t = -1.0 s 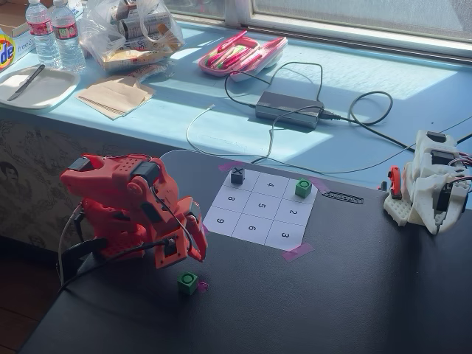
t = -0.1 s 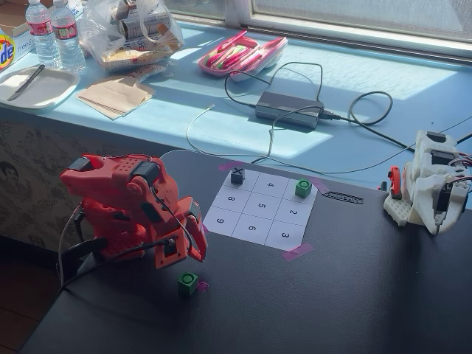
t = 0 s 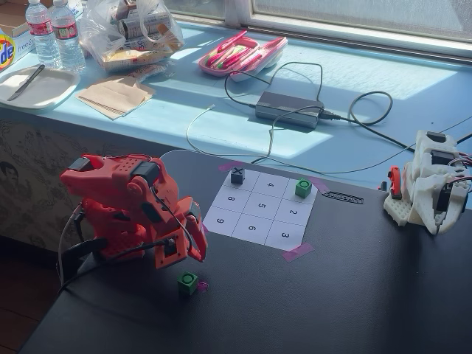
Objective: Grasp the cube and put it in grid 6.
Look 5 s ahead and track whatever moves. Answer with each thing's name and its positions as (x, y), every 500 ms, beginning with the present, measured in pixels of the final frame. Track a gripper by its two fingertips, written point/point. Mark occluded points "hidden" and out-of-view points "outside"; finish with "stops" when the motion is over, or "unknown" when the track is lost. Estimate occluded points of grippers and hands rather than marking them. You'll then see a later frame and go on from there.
green cube marked O: (188, 284) (188, 284) (188, 284) (188, 284) (188, 284) (187, 283) (188, 278) (245, 217) (274, 191) (259, 212) (254, 220)
gripper: (196, 261)/(196, 261) (198, 259)/(198, 258) (218, 209)/(248, 209) (183, 247)/(208, 264) (181, 274)/(203, 292) (182, 281)/(198, 294) (183, 281)/(190, 287) (240, 232)/(249, 232) (256, 208)/(265, 205) (248, 219)/(256, 216) (246, 218)/(279, 208)

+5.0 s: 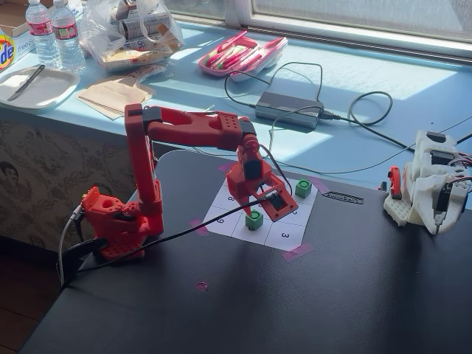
gripper: (246, 218)/(279, 208) (252, 218)/(279, 197) (206, 260)/(221, 258) (204, 259)/(204, 259) stops

